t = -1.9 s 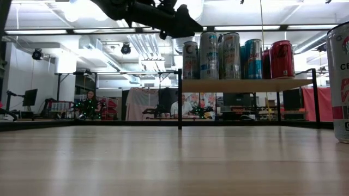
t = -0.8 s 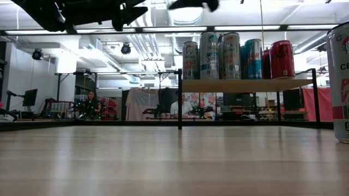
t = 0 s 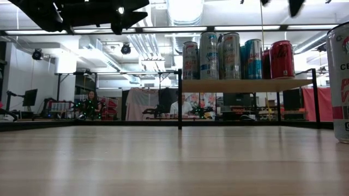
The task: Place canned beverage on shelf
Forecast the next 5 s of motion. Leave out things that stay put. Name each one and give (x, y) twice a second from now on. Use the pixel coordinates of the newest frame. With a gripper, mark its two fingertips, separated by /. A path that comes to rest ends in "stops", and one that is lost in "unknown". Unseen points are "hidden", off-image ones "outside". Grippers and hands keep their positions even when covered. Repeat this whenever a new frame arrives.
white Celsius Peach Vibe can: (347, 83) (347, 83) (340, 80) (334, 77) (313, 72) (251, 65) (218, 65) (208, 62) (203, 61) (195, 58) (190, 55)
robot's left gripper: (147, 14)/(149, 3) (148, 15)/(149, 5) (148, 15)/(150, 5) (148, 15)/(149, 5) (148, 16)/(149, 4) (157, 9)/outside (169, 38)/(180, 37) (173, 43)/(184, 43) (179, 43)/(194, 46) (182, 60)/(199, 71) (182, 58)/(199, 69)
robot's right gripper: (264, 2)/(290, 14) (341, 15)/outside outside outside (305, 58)/(323, 58) (245, 56)/(257, 57) (209, 54)/(220, 57) (205, 53)/(216, 56) (198, 50)/(211, 55) (192, 47)/(205, 53) (186, 43)/(200, 51)

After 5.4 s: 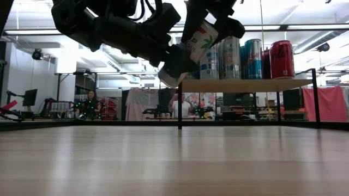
white Celsius Peach Vibe can: (188, 54) (188, 53) (187, 38) (189, 23) (189, 32) (189, 40) (191, 39) (191, 22) (181, 12) (164, 10) (154, 20)
robot's left gripper: (186, 59)/(198, 67) (187, 59)/(198, 65) (185, 47)/(197, 51) (191, 33)/(201, 26) (193, 41)/(202, 33) (191, 49)/(201, 42) (193, 49)/(202, 41) (194, 32)/(204, 25) (188, 19)/(198, 12) (166, 18)/(176, 13) (156, 31)/(166, 28)
robot's right gripper: (184, 42)/(199, 51) (184, 36)/(201, 46) (193, 7)/(207, 20) outside outside outside outside/(231, 0) outside outside outside outside

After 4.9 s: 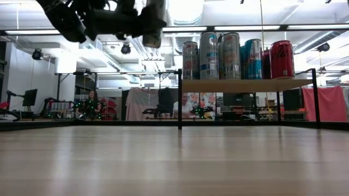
white Celsius Peach Vibe can: (154, 18) (154, 26) (155, 26) (156, 23) (157, 22) (158, 24) (159, 25) (169, 25) (184, 36) (189, 47) (188, 50)
robot's left gripper: (156, 27)/(165, 24) (155, 35)/(165, 33) (156, 34)/(166, 31) (157, 31)/(167, 27) (158, 30)/(168, 26) (159, 31)/(170, 26) (159, 31)/(170, 27) (158, 32)/(169, 28) (158, 44)/(169, 43) (145, 34)/(156, 34) (141, 35)/(151, 34)
robot's right gripper: outside outside outside/(163, 3) (153, 4)/(160, 11) (151, 6)/(158, 12) (152, 6)/(159, 13) (154, 9)/(161, 15) (164, 11)/(172, 15) (176, 24)/(183, 26) (179, 36)/(186, 37) (178, 39)/(185, 40)

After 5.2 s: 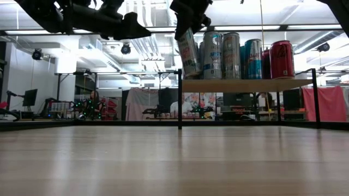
white Celsius Peach Vibe can: (188, 51) (187, 51) (186, 48) (186, 46) (177, 20) (179, 23) (184, 36) (187, 41) (189, 45) (193, 53) (192, 54)
robot's left gripper: (141, 35)/(151, 35) (141, 36)/(151, 35) (141, 38)/(151, 37) (141, 38)/(151, 37) (129, 25)/(135, 22) (122, 28)/(126, 23) (122, 27)/(126, 22) (120, 22)/(125, 17) (120, 22)/(125, 17) (120, 22)/(125, 17) (119, 19)/(124, 13)
robot's right gripper: (178, 39)/(185, 40) (176, 38)/(183, 40) (175, 40)/(182, 40) (175, 34)/(182, 35) (170, 5)/(178, 8) outside/(178, 6) (174, 18)/(182, 21) (179, 28)/(186, 29) (180, 28)/(187, 29) (183, 38)/(190, 38) (181, 39)/(190, 39)

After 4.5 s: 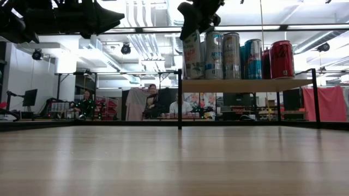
robot's left gripper: (120, 22)/(125, 17) (119, 19)/(124, 13) (120, 20)/(124, 15) (120, 19)/(124, 15) (124, 19)/(124, 8) (127, 4)/outside outside (90, 6)/(90, 6) (88, 12)/(88, 12) (89, 16)/(89, 16) (91, 21)/(91, 21)
robot's right gripper: (183, 38)/(190, 38) (181, 39)/(190, 39) (181, 37)/(190, 37) (181, 34)/(191, 34) outside outside outside outside (222, 6)/(222, 6) (234, 6)/(235, 7) (247, 10)/(247, 11)

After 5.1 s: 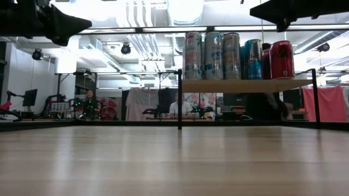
robot's left gripper: (91, 24)/(91, 24) (90, 29)/(90, 29) (91, 32)/(91, 32) (92, 49)/(92, 49) (93, 56)/(93, 56) (92, 59)/(92, 59) stops
robot's right gripper: (248, 11)/(248, 12) (258, 14)/(258, 15) (273, 11)/(273, 12) (270, 37)/(269, 38) (269, 59)/(268, 59) (268, 59)/(267, 59) (269, 62)/(268, 62) stops

